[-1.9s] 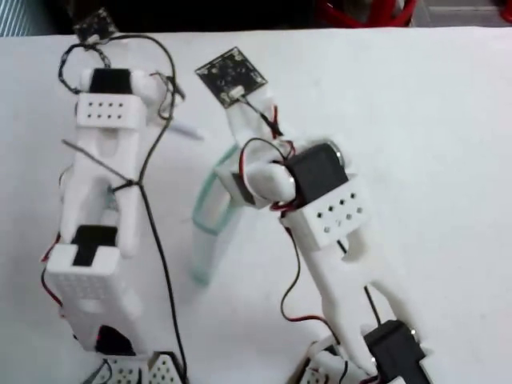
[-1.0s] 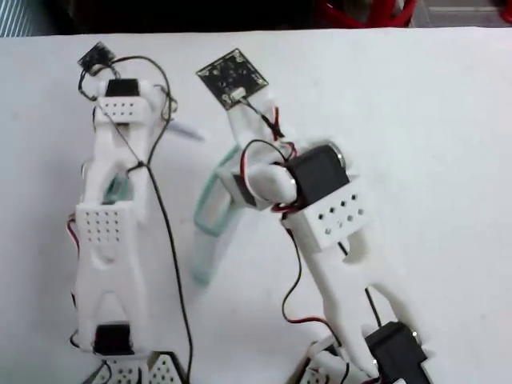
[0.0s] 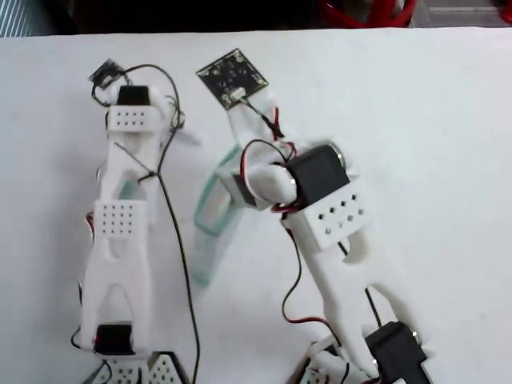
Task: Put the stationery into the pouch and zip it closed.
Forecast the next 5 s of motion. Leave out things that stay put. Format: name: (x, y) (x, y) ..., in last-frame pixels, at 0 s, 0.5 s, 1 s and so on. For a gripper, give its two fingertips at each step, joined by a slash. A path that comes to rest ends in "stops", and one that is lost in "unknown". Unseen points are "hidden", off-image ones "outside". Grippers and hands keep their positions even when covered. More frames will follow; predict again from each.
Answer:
pale pink pen: (158, 124) (142, 137) hidden hidden (49, 60) (126, 89) (171, 125) (201, 157) (207, 162) hidden hidden
left gripper: (145, 143)/(162, 124) (138, 148)/(150, 137) (109, 66)/(125, 56) (76, 25)/(95, 20) (75, 114)/(101, 108) (145, 135)/(169, 136) (182, 151)/(204, 154) (204, 176)/(224, 180) (197, 178)/(221, 186) (146, 178)/(196, 194) (55, 177)/(109, 172)

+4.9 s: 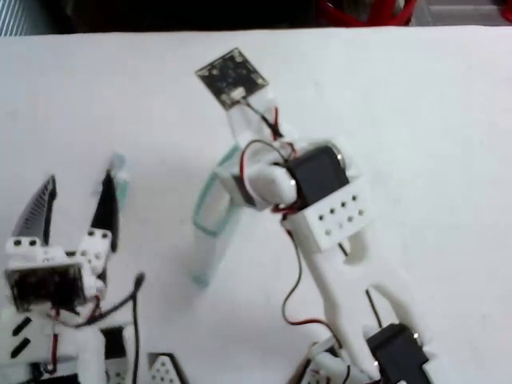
green and white glue stick: (116, 198) (116, 198) (116, 198) (114, 199) (112, 200) (111, 199) (111, 199) (121, 199) (132, 203) (136, 205) (137, 205)
left gripper: (54, 175)/(109, 170) (58, 184)/(111, 181) (70, 183)/(118, 187) (80, 179)/(125, 190) (85, 177)/(128, 193) (87, 176)/(127, 193) (89, 175)/(126, 193) (103, 178)/(135, 195) (116, 186)/(136, 209) (126, 191)/(144, 212) (131, 194)/(145, 214)

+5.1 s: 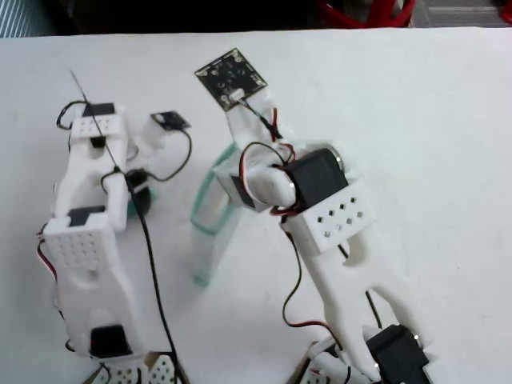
green and white glue stick: (137, 205) hidden hidden (141, 122) (151, 162) (172, 168) (181, 170) (190, 171) (198, 173) (201, 177) hidden
left gripper: (132, 194)/(145, 214) (112, 158)/(132, 173) (108, 123)/(138, 135) (125, 107)/(167, 118) (133, 146)/(180, 157) (157, 153)/(199, 163) (164, 162)/(209, 174) (172, 171)/(218, 185) (175, 177)/(224, 193) (165, 173)/(216, 187) (160, 166)/(207, 179)

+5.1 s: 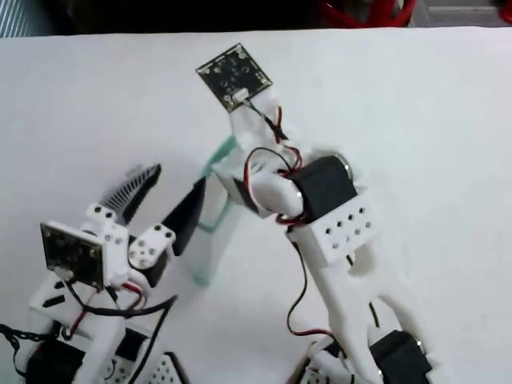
light blue eraser: (128, 183) hidden hidden hidden hidden hidden (120, 165) hidden (136, 141) (205, 149) (218, 178)
left gripper: (159, 164)/(205, 177) (137, 165)/(182, 176) (114, 166)/(160, 175) (92, 166)/(138, 174) (103, 164)/(136, 175) (114, 161)/(135, 176) (113, 146)/(128, 161) (98, 132)/(126, 138) (123, 142)/(157, 142) (192, 148)/(224, 153) (207, 178)/(236, 184)
right gripper: (226, 168)/(234, 164) (227, 162)/(235, 158) (229, 156)/(237, 153) (230, 150)/(238, 147) (230, 152)/(238, 149) (231, 154)/(239, 151) (231, 156)/(239, 152) (231, 157)/(239, 154) (236, 155)/(244, 152) (247, 152)/(255, 149) (242, 147)/(250, 144)

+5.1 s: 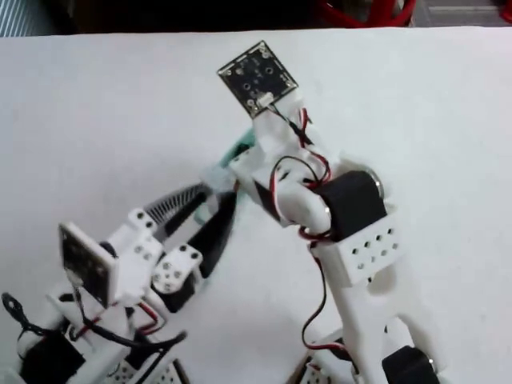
translucent pouch with teal zipper: (222, 206) (219, 205) (219, 204) (219, 204) (219, 204) (219, 204) (215, 201) (212, 196) stops
left gripper: (207, 185)/(236, 191) (199, 185)/(228, 190) (191, 183)/(227, 193) (183, 181)/(226, 196) (177, 184)/(225, 203) (179, 203)/(224, 227) (179, 208)/(226, 224) (181, 204)/(218, 210) (183, 202)/(212, 204) stops
right gripper: (241, 146)/(249, 142) (231, 147)/(239, 144) (232, 146)/(240, 143) (233, 145)/(241, 142) (234, 145)/(242, 141) (234, 143)/(242, 140) (234, 142)/(242, 139) (232, 132)/(250, 128) (237, 135)/(270, 126) (246, 152)/(293, 137) (247, 148)/(289, 126)

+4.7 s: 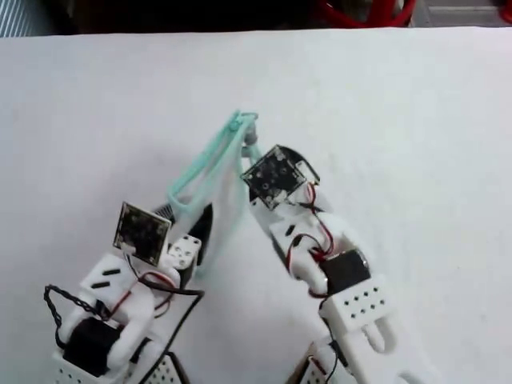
right gripper: (247, 166)/(282, 146) (247, 136)/(293, 113) (251, 139)/(295, 118) (250, 136)/(293, 116) (249, 133)/(290, 113) (247, 133)/(287, 113) (242, 144)/(281, 123) (238, 155)/(276, 134) (238, 146)/(261, 133) (244, 128)/(256, 120) (257, 96)/(267, 89)

